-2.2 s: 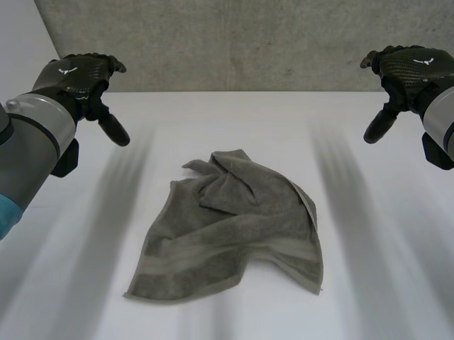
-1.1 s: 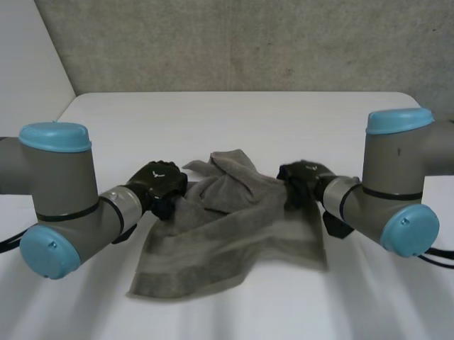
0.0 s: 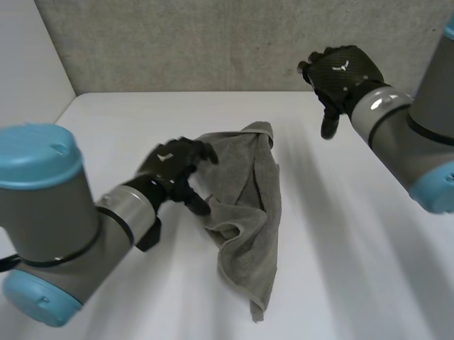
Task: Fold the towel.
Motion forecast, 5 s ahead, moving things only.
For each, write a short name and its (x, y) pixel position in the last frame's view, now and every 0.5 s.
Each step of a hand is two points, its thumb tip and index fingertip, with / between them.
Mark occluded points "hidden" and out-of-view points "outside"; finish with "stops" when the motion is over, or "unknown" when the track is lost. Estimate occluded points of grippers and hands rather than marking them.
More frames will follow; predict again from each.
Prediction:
grey towel: (241, 205) (241, 205) (244, 204) (247, 203) (246, 194) (241, 181) (234, 198) stops
left hand: (206, 212)/(215, 161) (180, 231)/(196, 178) (187, 211)/(199, 173) (193, 191)/(202, 167) (191, 182)/(203, 158) (183, 182)/(201, 147) (179, 202)/(201, 160) (176, 219)/(201, 184) (173, 233)/(201, 205) (175, 242)/(205, 212) (175, 240)/(204, 214)
right hand: (327, 135)/(301, 70) (270, 232)/(250, 155) (267, 222)/(250, 165) (265, 212)/(249, 174) (265, 199)/(249, 174) (267, 186)/(250, 169) (306, 214)/(275, 149) (299, 249)/(289, 179) (296, 259)/(286, 218) (298, 247)/(290, 217) (310, 244)/(301, 219)

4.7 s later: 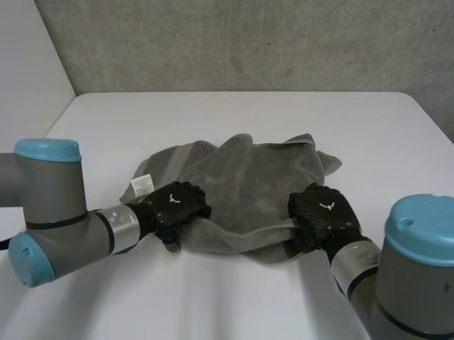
grey towel: (234, 198) (238, 199) (238, 202) (238, 202) (239, 204) (241, 75) (244, 139) (245, 168) (245, 174) (245, 177) (235, 170)
left hand: (176, 245)/(208, 214) (174, 237)/(201, 215) (175, 263)/(214, 225) (182, 263)/(218, 229) (176, 254)/(197, 232) outside (133, 164)/(143, 145) (131, 171)/(140, 151) (127, 179)/(137, 159) (120, 187)/(131, 166) (85, 167)/(94, 144)
right hand: (299, 241)/(292, 213) (318, 246)/(306, 223) (315, 253)/(301, 227) (316, 255)/(302, 231) (320, 261)/(306, 237) outside (301, 191)/(284, 169) (318, 204)/(302, 182) (340, 220)/(326, 198) (362, 228)/(350, 204) (398, 179)/(378, 154)

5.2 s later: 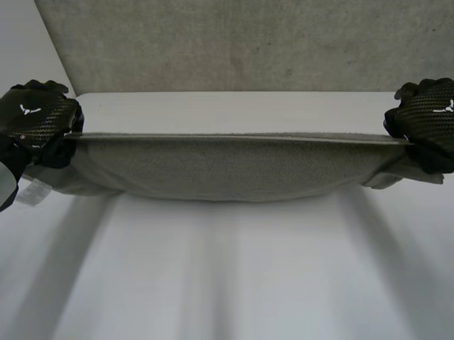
grey towel: (231, 166) (236, 192) (239, 208) (235, 203) (233, 195) (234, 193) (238, 190) (236, 192) stops
left hand: (68, 156)/(77, 132) (93, 177)/(102, 155) (114, 197)/(124, 178) (130, 183)/(140, 167) (135, 166)/(143, 150) (143, 165)/(153, 142) (139, 166)/(155, 116) (138, 176)/(156, 125) (136, 184)/(154, 132) (134, 194)/(152, 141) (133, 200)/(150, 148)
right hand: (414, 155)/(389, 130) (408, 187)/(380, 164) (396, 214)/(368, 196) (372, 192)/(349, 174) (354, 175)/(334, 158) (354, 165)/(333, 141) (367, 145)/(342, 103) (355, 150)/(329, 104) (355, 178)/(324, 127) (365, 212)/(334, 168) (376, 222)/(351, 190)

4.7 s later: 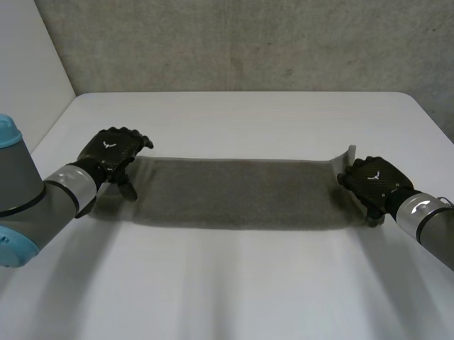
grey towel: (236, 193) (234, 193) (234, 194) (299, 199) (264, 202) (249, 202) (249, 202) (250, 203) (251, 205) (251, 207) (252, 208)
left hand: (133, 198)/(151, 146) (132, 200)/(150, 149) (131, 201)/(149, 149) (127, 199)/(144, 145) (125, 198)/(142, 143) (127, 197)/(144, 141) (164, 214)/(183, 158) (211, 235)/(233, 179) (199, 222)/(218, 165) (187, 209)/(204, 151) (197, 208)/(211, 160)
right hand: (371, 221)/(341, 181) (379, 223)/(358, 195) (379, 229)/(356, 202) (441, 199)/(434, 163) (289, 175)/(272, 147) (200, 204)/(179, 179) (241, 226)/(218, 200) (306, 242)/(282, 215) (307, 246)/(283, 219) (308, 249)/(284, 224) (309, 251)/(284, 226)

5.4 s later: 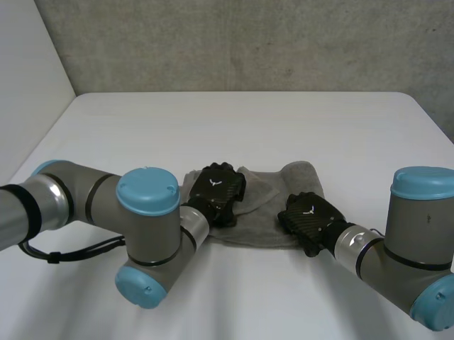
grey towel: (252, 208) (250, 203) (250, 203) (251, 204) (252, 204) (252, 205) (253, 205) (251, 205) (243, 204) (234, 202) (235, 206)
left hand: (232, 222)/(241, 196) (177, 191)/(183, 165) (182, 208)/(193, 180) (187, 224)/(203, 196) (190, 237)/(209, 207) (184, 236)/(202, 200) (177, 235)/(196, 194) (172, 233)/(189, 186) (167, 225)/(182, 176) (163, 217)/(176, 166) (157, 214)/(169, 161)
right hand: (309, 251)/(284, 226) (309, 252)/(283, 226) (315, 251)/(291, 223) (322, 250)/(299, 220) (328, 249)/(306, 218) (332, 249)/(309, 217) (336, 249)/(313, 217) (330, 244)/(306, 212) (280, 222)/(256, 192) (230, 200)/(206, 172) (248, 201)/(222, 169)

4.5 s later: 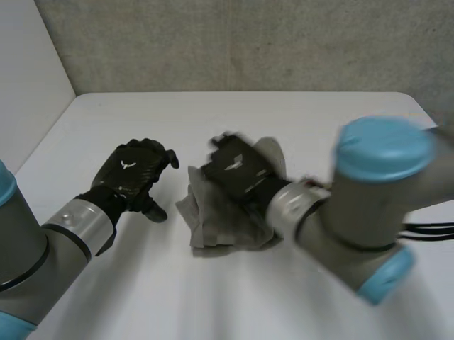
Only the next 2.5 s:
grey towel: (234, 202) (235, 206) (236, 210) (236, 210) (230, 209) (213, 207)
left hand: (163, 217)/(176, 166) (157, 214)/(169, 161) (152, 211)/(163, 157) (152, 213)/(163, 158) (147, 210)/(157, 155) (127, 195)/(135, 138)
right hand: (230, 200)/(206, 172) (248, 201)/(222, 169) (267, 202)/(238, 165) (261, 201)/(236, 163) (242, 208)/(220, 177) (184, 227)/(159, 202)

